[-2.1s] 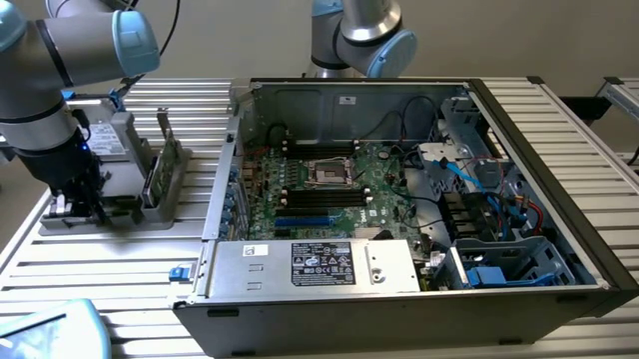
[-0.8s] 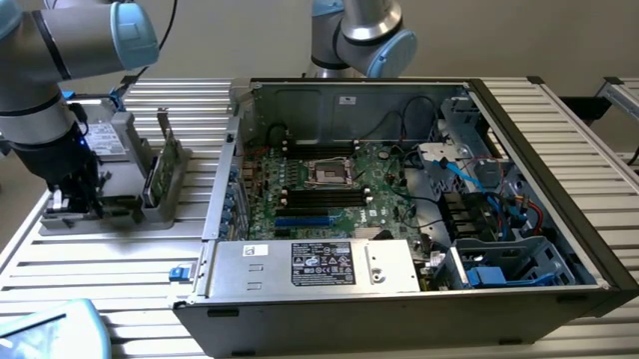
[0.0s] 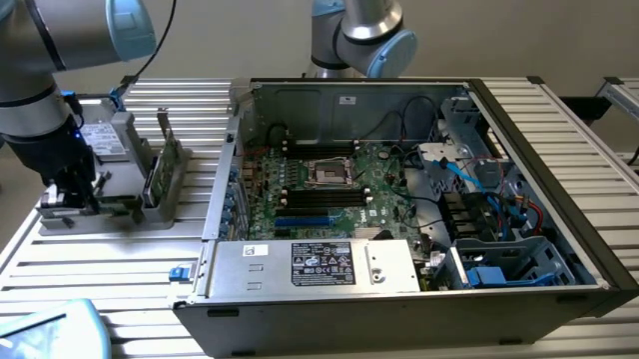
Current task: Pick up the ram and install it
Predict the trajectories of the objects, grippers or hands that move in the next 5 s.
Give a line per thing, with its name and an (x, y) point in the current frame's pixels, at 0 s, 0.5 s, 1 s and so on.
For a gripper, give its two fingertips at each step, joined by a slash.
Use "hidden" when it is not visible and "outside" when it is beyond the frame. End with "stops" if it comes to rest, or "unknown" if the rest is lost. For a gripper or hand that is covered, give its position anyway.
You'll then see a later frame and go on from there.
green RAM stick: (84, 208) (79, 203) (74, 198) (73, 193) (74, 187) (75, 182) (81, 178) (92, 174) (100, 167) (108, 159) (112, 152)
gripper: (90, 210)/(89, 212) (86, 205)/(85, 207) (81, 198)/(80, 200) (80, 192)/(79, 194) (83, 188)/(82, 189) (84, 183)/(84, 185) (90, 179)/(89, 180) (102, 174)/(101, 176) (110, 167)/(109, 169) (117, 159)/(117, 161) (124, 151)/(123, 153)

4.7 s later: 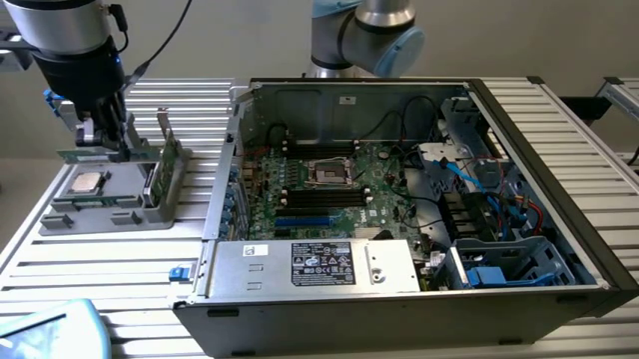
green RAM stick: (109, 156) (115, 149) (121, 144) (129, 141) (136, 139) (143, 137) (148, 135) (153, 132) (157, 129) (168, 126) (179, 124)
gripper: (120, 156)/(120, 157) (126, 147)/(126, 149) (133, 142)/(133, 144) (140, 139)/(140, 141) (147, 137)/(147, 139) (153, 136)/(153, 138) (160, 135)/(160, 137) (166, 135)/(166, 137) (167, 128)/(167, 130) (172, 124)/(172, 126) (185, 123)/(185, 124)

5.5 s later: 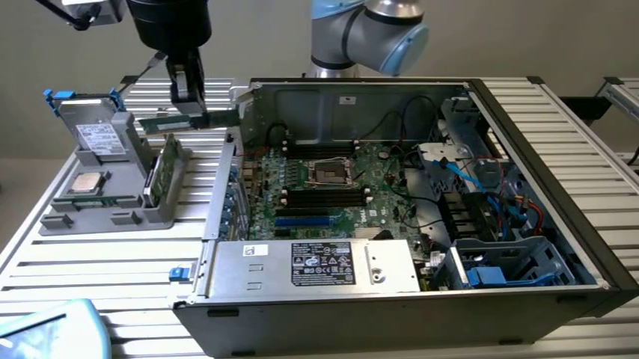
green RAM stick: (191, 122) (206, 119) (221, 117) (235, 116) (248, 116) (259, 116) (271, 116) (284, 116) (296, 116) (306, 118) (313, 123)
gripper: (200, 121)/(200, 123) (215, 118)/(215, 120) (231, 115)/(231, 117) (245, 114)/(245, 116) (258, 115)/(258, 116) (269, 115)/(269, 117) (279, 115)/(280, 117) (291, 115)/(291, 117) (303, 115)/(303, 117) (315, 117)/(316, 119) (320, 122)/(321, 124)

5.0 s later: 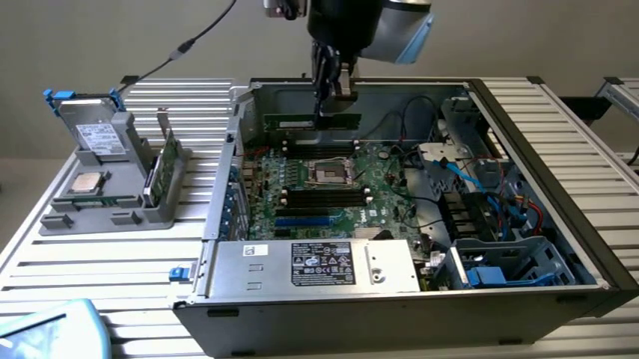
green RAM stick: (313, 123) (314, 127) (317, 131) (322, 136) (326, 141) (327, 146) (328, 150) (328, 154) (329, 159) (329, 164) (327, 168)
gripper: (320, 122)/(321, 124) (322, 127)/(322, 129) (325, 132)/(325, 133) (329, 136)/(329, 138) (334, 141)/(335, 143) (335, 145)/(336, 147) (335, 150)/(335, 152) (335, 155)/(335, 156) (335, 159)/(335, 161) (334, 164)/(335, 165) (334, 168)/(334, 170)

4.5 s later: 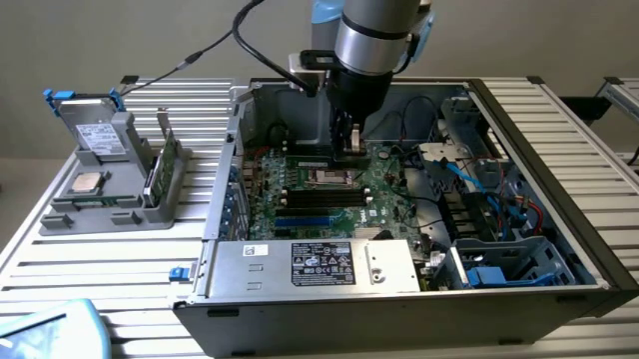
green RAM stick: (329, 164) (327, 168) (326, 172) (326, 176) (326, 180) (326, 183) (326, 186) stops
gripper: (334, 164)/(335, 165) (334, 168)/(334, 170) (334, 172)/(334, 174) (333, 176)/(334, 178) (333, 180)/(333, 182) (333, 183)/(333, 185) (333, 186)/(334, 187) stops

